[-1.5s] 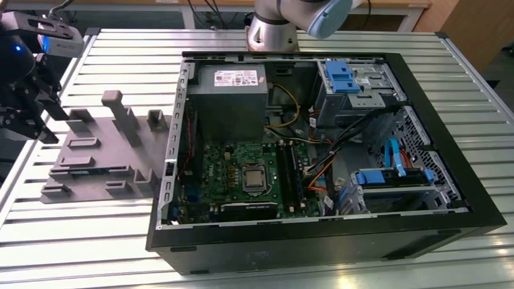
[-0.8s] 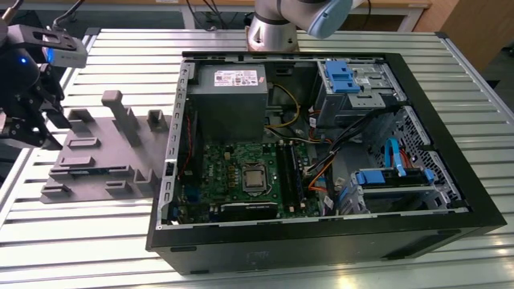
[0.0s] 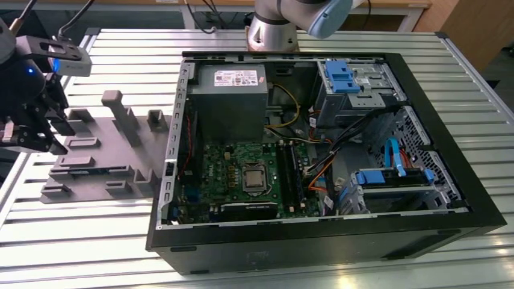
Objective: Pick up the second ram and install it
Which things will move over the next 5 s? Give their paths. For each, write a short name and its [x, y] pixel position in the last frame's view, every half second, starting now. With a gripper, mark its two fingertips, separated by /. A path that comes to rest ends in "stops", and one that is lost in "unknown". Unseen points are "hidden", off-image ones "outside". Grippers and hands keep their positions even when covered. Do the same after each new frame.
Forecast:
gripper: [67, 136]/[60, 153] [69, 140]/[63, 155] [70, 144]/[65, 157] [72, 148]/[67, 161] [74, 151]/[69, 164] [74, 151]/[69, 164] [74, 151]/[69, 164] [75, 152]/[70, 165] [76, 153]/[71, 166] [78, 155]/[73, 168] [80, 157]/[75, 170]

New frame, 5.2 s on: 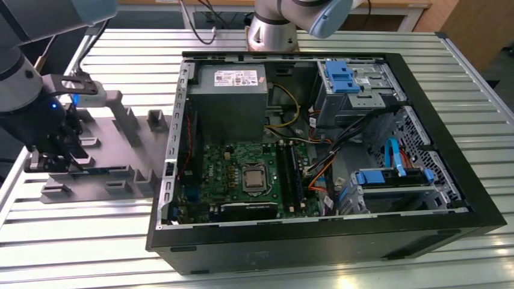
gripper: [81, 158]/[76, 171] [83, 161]/[78, 174] [84, 163]/[80, 176] [85, 164]/[81, 177] stops

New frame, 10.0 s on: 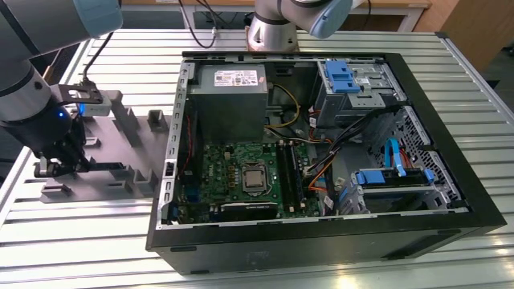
RAM stick: [85, 167] [85, 167] [85, 167] [84, 166] [82, 164] [79, 162] [77, 159] [76, 158] [75, 157] [73, 155] [71, 152]
gripper: [84, 169]/[83, 171] [84, 169]/[83, 171] [84, 169]/[83, 171] [83, 168]/[83, 170] [82, 166]/[81, 168] [79, 164]/[78, 166] [77, 162]/[76, 163] [76, 160]/[75, 162] [75, 159]/[74, 161] [73, 157]/[72, 159] [71, 155]/[70, 156]

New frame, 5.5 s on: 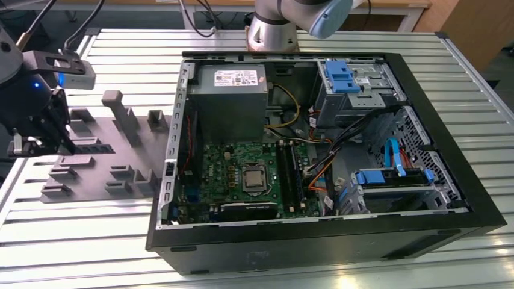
RAM stick: [69, 150] [68, 148] [66, 146] [65, 144] [63, 142] [61, 140] [58, 135] [55, 131] [52, 126] [49, 122] [43, 116]
gripper: [69, 152]/[68, 154] [68, 151]/[67, 152] [67, 149]/[66, 151] [65, 147]/[65, 149] [64, 145]/[63, 147] [62, 143]/[61, 145] [58, 139]/[57, 141] [54, 134]/[53, 136] [50, 130]/[50, 132] [47, 126]/[46, 128] [42, 121]/[41, 123]

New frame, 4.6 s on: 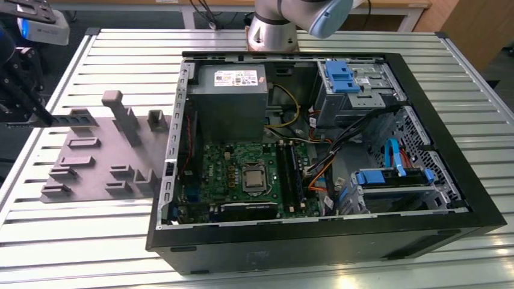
RAM stick: [48, 121] [41, 115] [36, 109] [31, 103] [27, 97] [24, 93] [21, 90] [19, 87] [18, 86] [21, 86] [25, 86]
gripper: [46, 125]/[45, 127] [41, 119]/[40, 121] [35, 113]/[34, 115] [30, 107]/[29, 110] [24, 102]/[23, 104] [19, 96]/[18, 98] [14, 90]/[13, 93] [14, 90]/[13, 92] [14, 90]/[13, 92] [14, 90]/[13, 92] [21, 90]/[20, 92]

